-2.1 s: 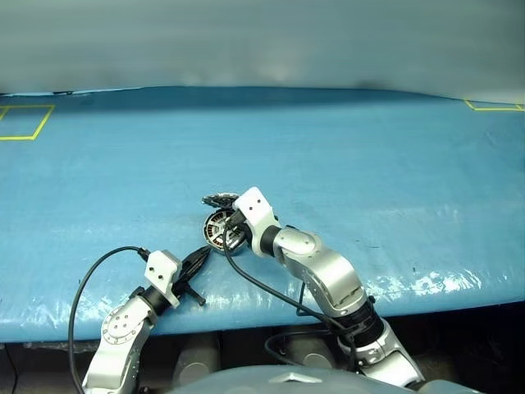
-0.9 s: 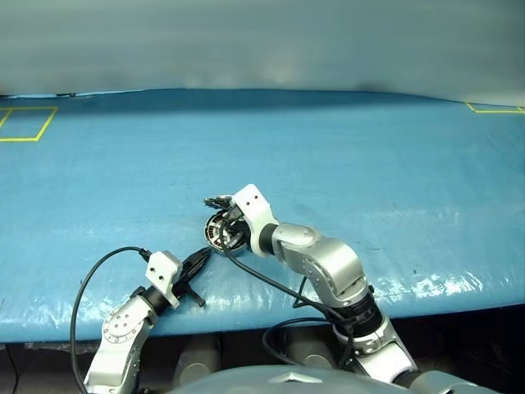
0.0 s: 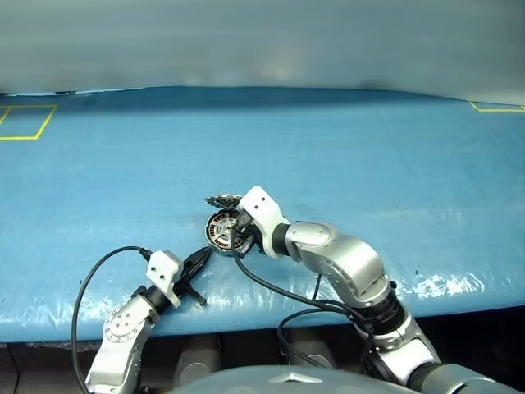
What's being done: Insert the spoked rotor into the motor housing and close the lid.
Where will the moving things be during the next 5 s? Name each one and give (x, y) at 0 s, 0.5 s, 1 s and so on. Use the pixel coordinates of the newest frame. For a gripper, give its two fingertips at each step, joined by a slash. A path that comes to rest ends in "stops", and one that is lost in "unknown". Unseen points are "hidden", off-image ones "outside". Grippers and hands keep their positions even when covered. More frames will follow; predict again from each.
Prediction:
left gripper: (211, 245)/(213, 248) (212, 239)/(214, 241) (210, 242)/(212, 245) (208, 244)/(210, 247) (208, 245)/(210, 248) (209, 245)/(212, 247) (210, 246)/(212, 248) (209, 247)/(212, 250) (208, 247)/(211, 249) (199, 238)/(202, 240) (203, 235)/(206, 238)
right gripper: (231, 227)/(234, 225) (267, 198)/(270, 195) (245, 178)/(248, 176) (231, 214)/(232, 211) (219, 230)/(221, 227) (214, 231)/(230, 216) (213, 234)/(243, 207) (218, 235)/(245, 212) (220, 234)/(243, 217) stops

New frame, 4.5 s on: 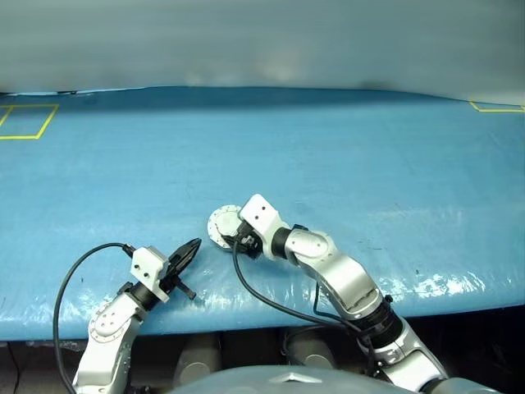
left gripper: (199, 238)/(202, 240) (203, 235)/(206, 238) (203, 230)/(206, 232) (189, 210)/(191, 213) (198, 212)/(200, 214) (208, 214)/(209, 216) (215, 214)/(217, 217) stops
right gripper: (222, 236)/(241, 219) (222, 235)/(239, 218) (221, 233)/(237, 216) (221, 233)/(237, 216) (221, 233)/(237, 216) (221, 233)/(237, 216) (223, 234)/(239, 217) (236, 245)/(259, 223) (241, 235)/(265, 228) (252, 225)/(255, 230) (234, 222)/(243, 235)

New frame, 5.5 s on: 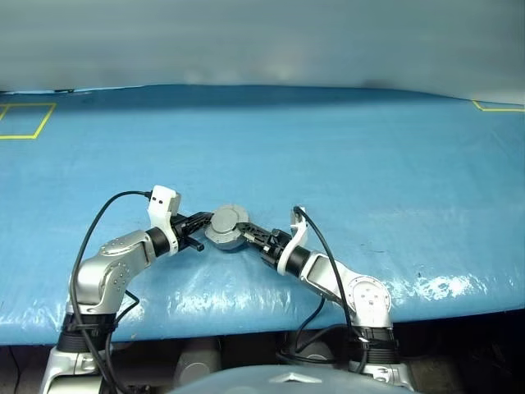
round metal motor housing with hinged lid: (227, 227) (226, 228) (225, 229) (239, 192) (233, 186) (219, 195) (210, 204) (210, 208) (202, 175) (211, 153) (209, 156)
left gripper: (213, 213)/(214, 215) (212, 213)/(213, 216) (199, 200)/(199, 205) (195, 200)/(196, 211) (203, 198)/(207, 216) (209, 194)/(215, 218) (216, 191)/(222, 221) (216, 195)/(218, 217) (206, 163)/(209, 182) (218, 139)/(220, 158) (220, 139)/(223, 160)
right gripper: (236, 225)/(242, 236) (236, 228)/(242, 238) (236, 229)/(242, 239) (251, 194)/(254, 203) (246, 188)/(249, 197) (234, 196)/(237, 206) (225, 205)/(228, 214) (223, 210)/(230, 213) (227, 218)/(252, 208) (239, 221)/(269, 202) (244, 224)/(275, 205)

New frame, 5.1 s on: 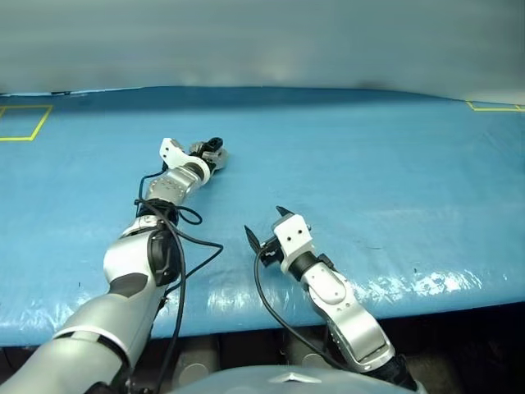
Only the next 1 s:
round metal motor housing with hinged lid: (208, 157) (192, 167) (206, 163)
left gripper: (220, 139)/(223, 161) (182, 180)/(186, 185) (157, 214)/(189, 220)
right gripper: (244, 225)/(276, 206) (238, 234)/(267, 213) (268, 230)/(299, 216)

